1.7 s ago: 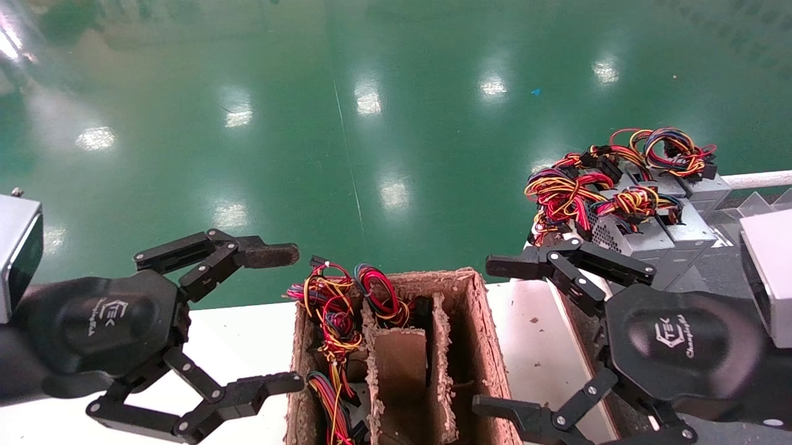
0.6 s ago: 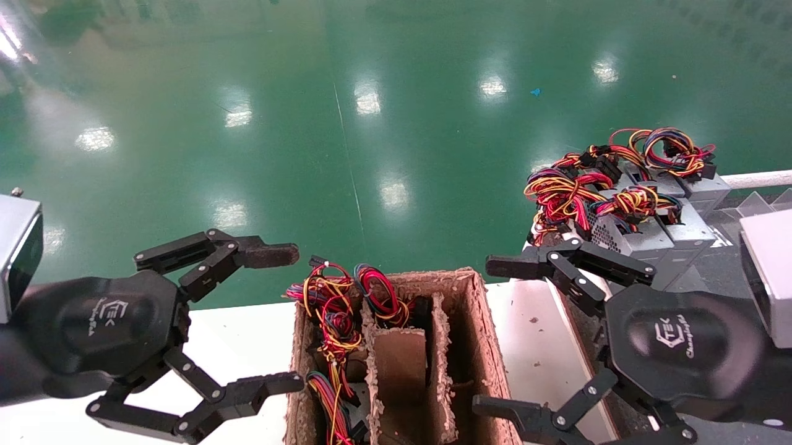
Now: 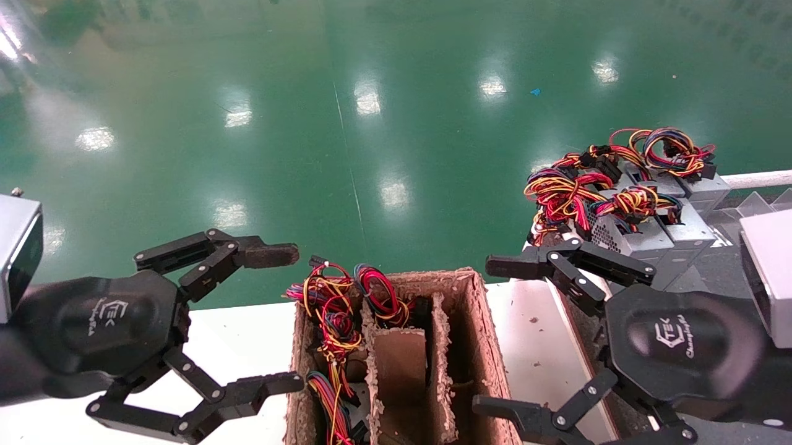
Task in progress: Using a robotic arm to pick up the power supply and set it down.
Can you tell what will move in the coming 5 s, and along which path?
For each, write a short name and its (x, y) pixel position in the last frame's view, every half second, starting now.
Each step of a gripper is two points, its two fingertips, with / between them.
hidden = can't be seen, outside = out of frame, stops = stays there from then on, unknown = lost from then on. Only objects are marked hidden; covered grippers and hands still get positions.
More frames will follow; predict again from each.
robot's left gripper: (302, 382)/(297, 250) (304, 378)/(299, 252) (315, 357)/(310, 265) (324, 326)/(321, 288) (325, 311)/(324, 302) (324, 314)/(323, 299) (322, 335)/(318, 281) (311, 366)/(305, 259) (303, 380)/(297, 251) stops
robot's right gripper: (502, 407)/(504, 298) (502, 407)/(504, 298) (502, 407)/(504, 298) (502, 407)/(504, 298) (502, 407)/(504, 298) (502, 407)/(505, 299) (495, 411)/(499, 317) outside/(464, 371) outside/(425, 428) outside/(401, 437) outside

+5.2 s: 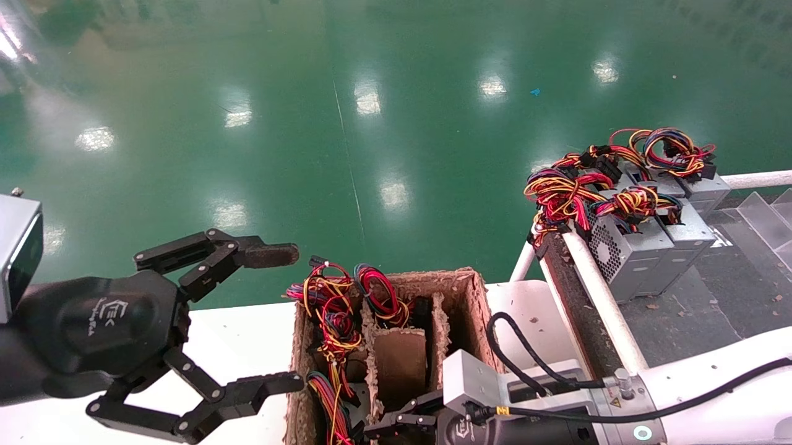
grey power supply with cables: hidden hidden (421, 426) (429, 382) (478, 291) (577, 187) (678, 147) hidden (777, 316) (754, 268) (743, 239)
robot's right gripper: outside outside (395, 437)/(396, 427) (428, 348)/(430, 338) (502, 222)/(503, 212) (627, 72)/(631, 61) outside outside outside outside outside

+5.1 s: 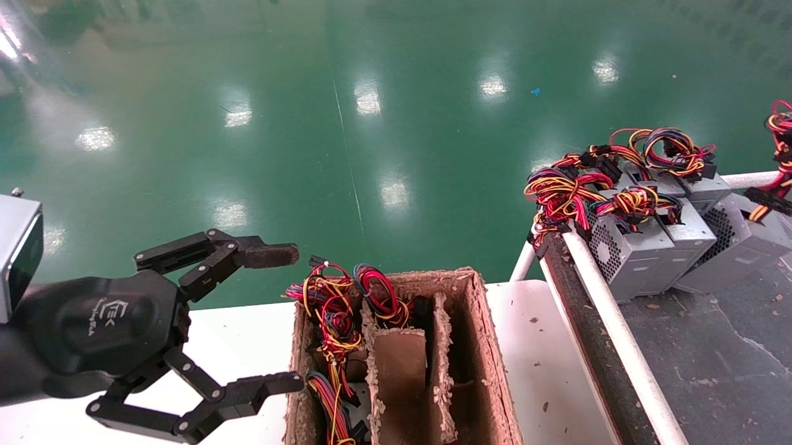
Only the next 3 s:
grey power supply with cables: (741, 235) (734, 219) (719, 227) (705, 235) stops
robot's right gripper: outside (764, 131)/(769, 125) (727, 163)/(731, 158) (728, 157)/(733, 149) (718, 137)/(735, 112) (655, 159)/(681, 114) (611, 189)/(637, 133)

